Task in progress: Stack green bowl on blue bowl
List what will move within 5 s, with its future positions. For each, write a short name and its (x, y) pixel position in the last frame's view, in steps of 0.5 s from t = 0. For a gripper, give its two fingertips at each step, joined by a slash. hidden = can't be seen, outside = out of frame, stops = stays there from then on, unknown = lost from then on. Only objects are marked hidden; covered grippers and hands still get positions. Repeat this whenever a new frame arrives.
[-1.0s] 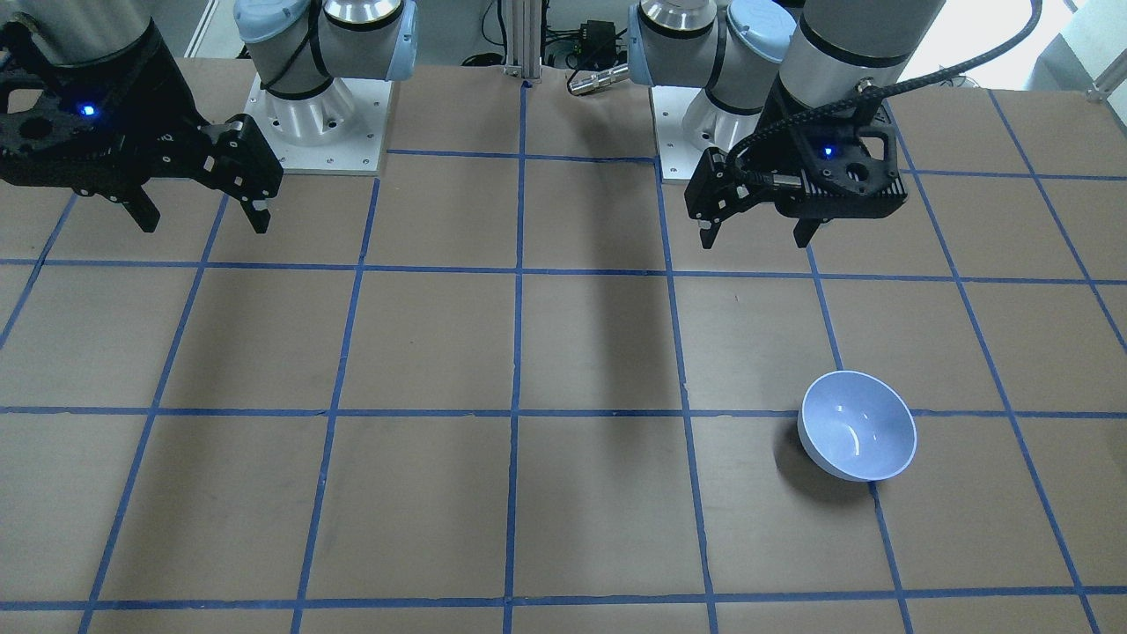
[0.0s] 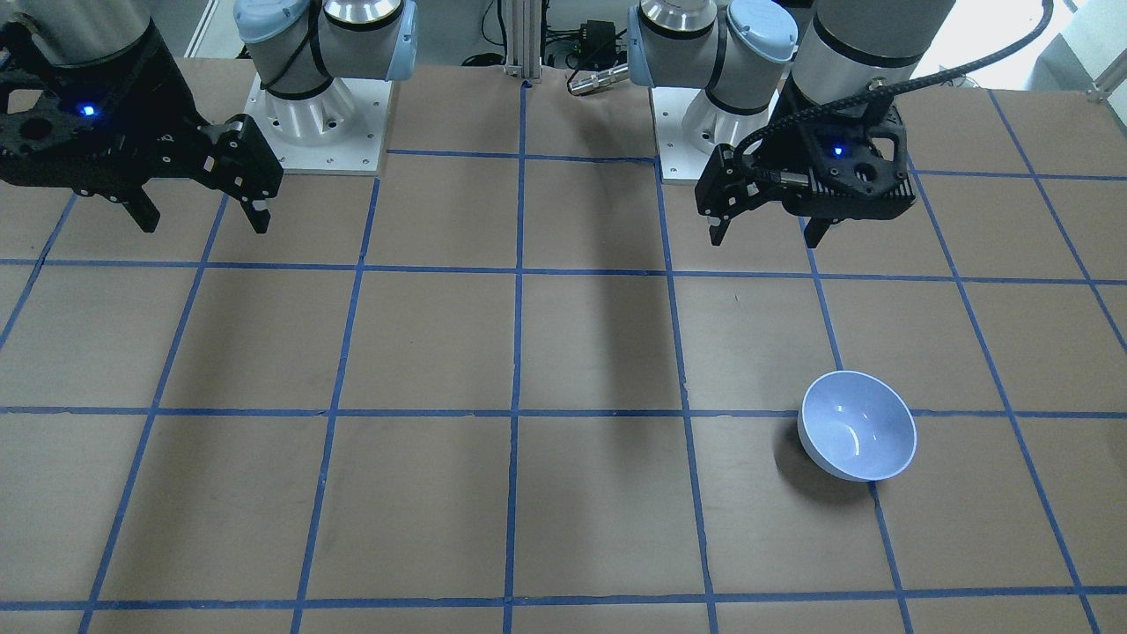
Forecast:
robot's left gripper: (808, 241)/(720, 238) (913, 237)/(827, 224) (1095, 267)/(1012, 233) outside outside outside outside outside outside outside outside

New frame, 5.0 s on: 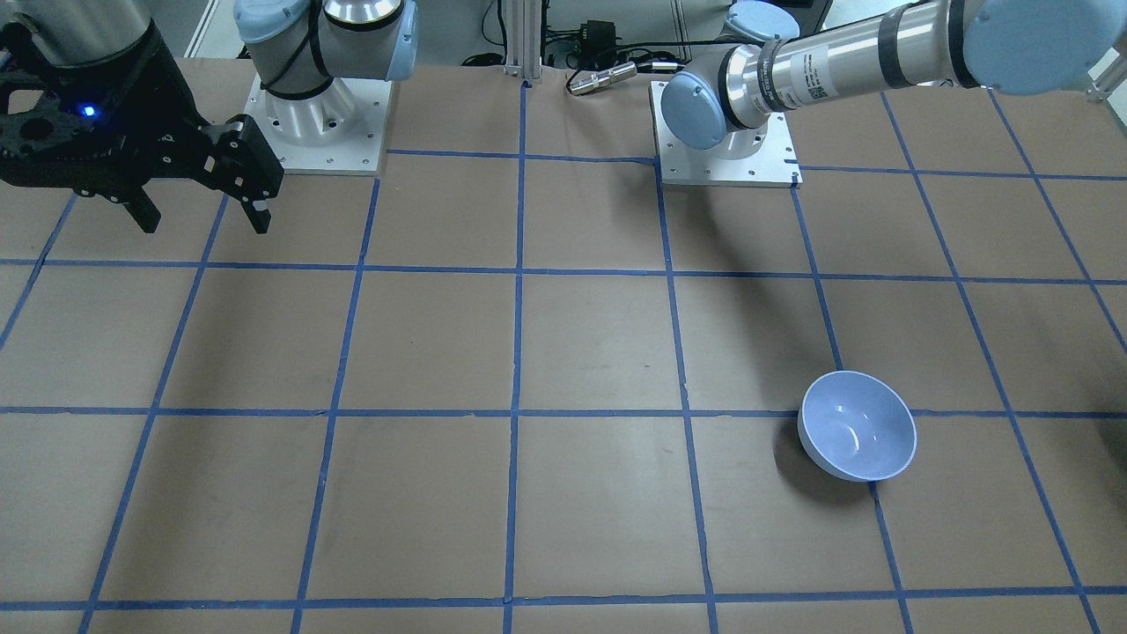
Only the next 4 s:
green bowl: hidden hidden (1084, 435) (958, 419) (902, 416) (880, 419) (861, 421) stops
robot's left gripper: outside outside (1057, 385)/(1053, 381) (912, 371)/(908, 367) (847, 373)/(844, 370) (845, 385)/(836, 376) (890, 382)/(840, 338) (906, 299)/(828, 259) (823, 237)/(738, 221)

